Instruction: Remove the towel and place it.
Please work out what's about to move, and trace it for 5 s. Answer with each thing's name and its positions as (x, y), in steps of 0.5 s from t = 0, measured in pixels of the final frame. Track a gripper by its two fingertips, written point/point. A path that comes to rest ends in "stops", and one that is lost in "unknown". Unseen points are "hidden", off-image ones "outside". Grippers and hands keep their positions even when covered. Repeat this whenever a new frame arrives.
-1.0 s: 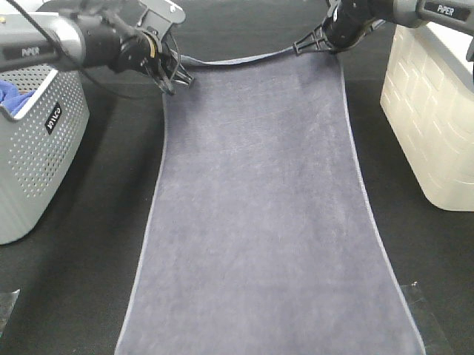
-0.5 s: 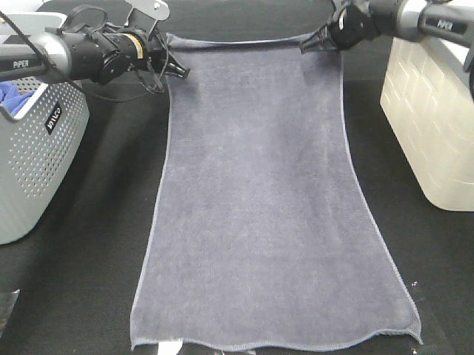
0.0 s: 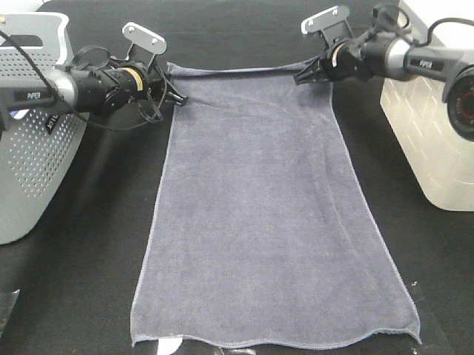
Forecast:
left gripper: (178, 92)/(176, 95) (175, 77)/(173, 86) (173, 61)/(170, 77) (168, 41)/(164, 63) (157, 13)/(156, 38) outside outside outside outside outside outside
right gripper: (307, 72)/(309, 76) (310, 64)/(312, 74) (312, 55)/(314, 72) (315, 46)/(317, 68) (318, 39)/(320, 63) outside outside outside outside outside outside

